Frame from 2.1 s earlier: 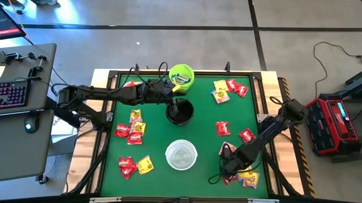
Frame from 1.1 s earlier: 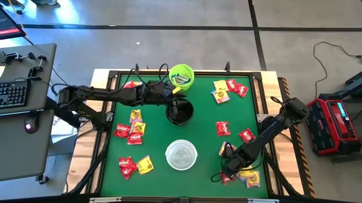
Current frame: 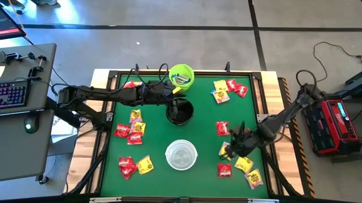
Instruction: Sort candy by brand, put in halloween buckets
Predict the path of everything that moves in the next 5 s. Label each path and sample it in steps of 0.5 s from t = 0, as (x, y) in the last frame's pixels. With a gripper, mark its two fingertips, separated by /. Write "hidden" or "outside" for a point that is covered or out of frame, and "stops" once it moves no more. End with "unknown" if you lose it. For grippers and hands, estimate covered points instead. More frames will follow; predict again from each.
small blue and white candy: (225, 156) (214, 135) (204, 114) (199, 93) (193, 76) (185, 70) (180, 74) (179, 77) stops
robot's left gripper: (187, 96)/(188, 101) (187, 96)/(188, 101) (181, 88)/(182, 88) (177, 79)/(177, 79) (176, 76)/(176, 76) (175, 75)/(175, 75) (175, 75)/(175, 75) (176, 80)/(176, 80) stops
robot's right gripper: (230, 147)/(230, 147) (215, 129)/(215, 129) (204, 110)/(204, 110) (202, 86)/(202, 86) (197, 74)/(197, 74) (185, 63)/(185, 63) (183, 71)/(183, 71) (182, 74)/(185, 74) (200, 82)/(203, 78) (219, 97)/(219, 97) (228, 103)/(228, 103)

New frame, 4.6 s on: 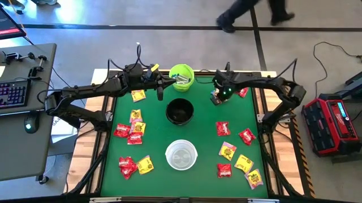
yellow candy packet: (221, 96) (224, 97) (226, 98) (227, 99) (228, 100) stops
robot's right gripper: (220, 100)/(220, 99) (230, 101)/(230, 101) (222, 91)/(222, 91) (219, 93)/(219, 93) (226, 92)/(226, 92) (215, 98)/(217, 93) (215, 100)/(216, 93) (212, 100)/(213, 94) (211, 99)/(211, 97) (209, 95)/(209, 95) (204, 84)/(204, 84)

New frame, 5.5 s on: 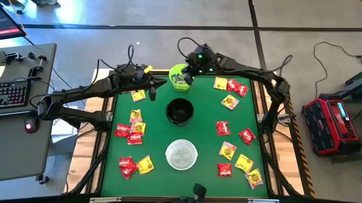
robot's left gripper: (167, 81)/(167, 81) (162, 81)/(162, 81) (162, 82)/(162, 82) (160, 85)/(160, 85) (158, 94)/(158, 94) (149, 112)/(149, 112) (142, 110)/(142, 111) (135, 110)/(140, 113) (136, 111)/(142, 114) (137, 115)/(139, 116) (146, 111)/(146, 112)
robot's right gripper: (182, 71)/(182, 71) (176, 75)/(176, 75) (177, 78)/(178, 76) (175, 75)/(177, 72) (173, 85)/(173, 85) (197, 92)/(197, 92) (210, 94)/(210, 94) stops

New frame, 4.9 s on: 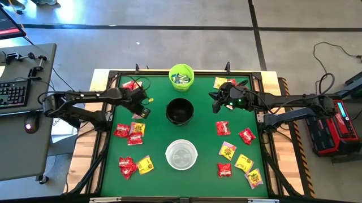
yellow candy packet: (138, 113) (156, 117) (170, 135) (184, 153) stops
robot's left gripper: (142, 113)/(142, 113) (159, 117)/(159, 117) (173, 146)/(173, 146) (184, 154)/(184, 155) (185, 152)/(185, 152) (186, 149)/(186, 153) (184, 146)/(184, 147) (180, 148)/(180, 148) (174, 154)/(174, 154) (172, 158)/(172, 158) (171, 158)/(171, 158)
robot's right gripper: (209, 94)/(209, 94) (209, 94)/(209, 94) (208, 98)/(208, 98) (208, 97)/(208, 97) (208, 98)/(208, 98) (208, 101)/(209, 100) (219, 129)/(221, 125) (223, 148)/(226, 141) (224, 152)/(226, 147) (221, 151)/(221, 150) (222, 149)/(224, 143)

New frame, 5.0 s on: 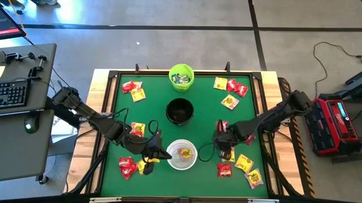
yellow candy packet: (228, 155) (228, 155) (228, 155) hidden hidden hidden hidden (204, 158) (183, 157) (180, 158) (179, 157)
robot's right gripper: (222, 149)/(224, 143) (225, 149)/(225, 144) (226, 149)/(227, 147) (224, 145)/(224, 145) (227, 163)/(226, 157) (225, 161)/(224, 154) (220, 160)/(220, 160) (201, 160)/(201, 160) (180, 156)/(180, 156) (179, 158)/(179, 155) (185, 143)/(185, 139)

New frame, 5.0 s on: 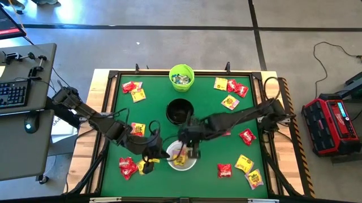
yellow candy packet: (221, 83) (221, 83) (221, 83) (221, 83) (220, 83) (220, 81) (215, 91) (205, 118) (196, 141) (189, 145) (183, 150)
robot's left gripper: (169, 157)/(169, 157) (174, 147)/(174, 147) (180, 127)/(180, 127) (181, 116)/(181, 116) (181, 115)/(181, 115) (180, 115)/(180, 115) (175, 116)/(175, 116) (167, 121)/(167, 121) (166, 126)/(166, 126) (165, 130)/(165, 130) (162, 129)/(162, 129)
robot's right gripper: (185, 143)/(185, 139) (204, 104)/(204, 104) (222, 85)/(224, 85) (223, 82)/(228, 81) (220, 82)/(224, 81) (222, 80)/(222, 80) (218, 79)/(218, 79) (207, 108)/(207, 108) (196, 137)/(196, 137) (184, 144)/(184, 144) (183, 146)/(183, 146)

